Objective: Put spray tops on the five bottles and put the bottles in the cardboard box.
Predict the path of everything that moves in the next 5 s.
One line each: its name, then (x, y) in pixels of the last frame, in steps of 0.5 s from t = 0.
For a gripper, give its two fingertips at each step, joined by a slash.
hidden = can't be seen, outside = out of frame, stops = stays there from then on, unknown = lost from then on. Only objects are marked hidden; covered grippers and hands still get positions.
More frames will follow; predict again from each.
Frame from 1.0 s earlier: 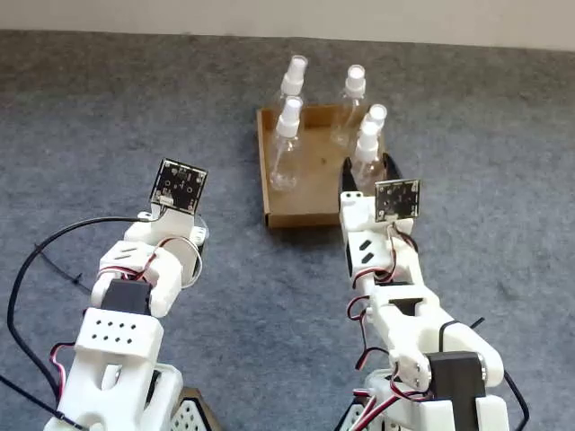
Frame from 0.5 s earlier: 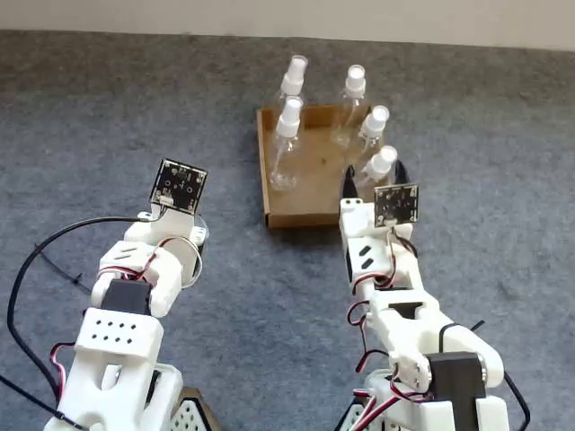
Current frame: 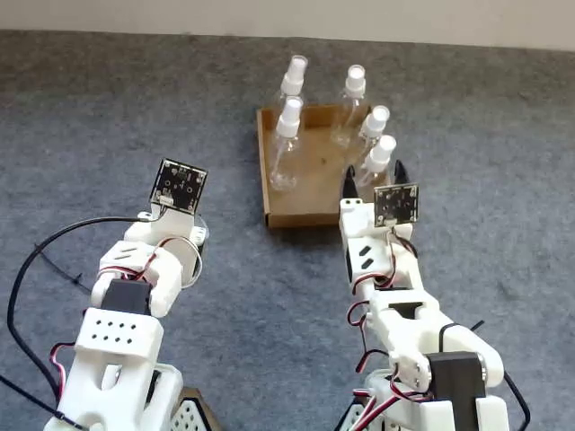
left gripper: (172, 218)/(198, 224) (172, 218)/(198, 224) (172, 218)/(198, 224) (172, 218)/(198, 224) (159, 213)/(185, 219) (146, 208)/(173, 213) (131, 217)/(156, 222) (121, 235)/(143, 239) (120, 260)/(137, 263) (119, 286)/(130, 287) (119, 286)/(130, 287)
right gripper: (350, 165)/(398, 160) (352, 162)/(408, 157) (354, 159)/(418, 154) (356, 156)/(428, 151) (355, 184)/(421, 180) (353, 211)/(414, 209) (355, 236)/(403, 235) (357, 259)/(393, 258) (359, 279)/(385, 278) (361, 300)/(377, 297) (361, 299)/(377, 296)

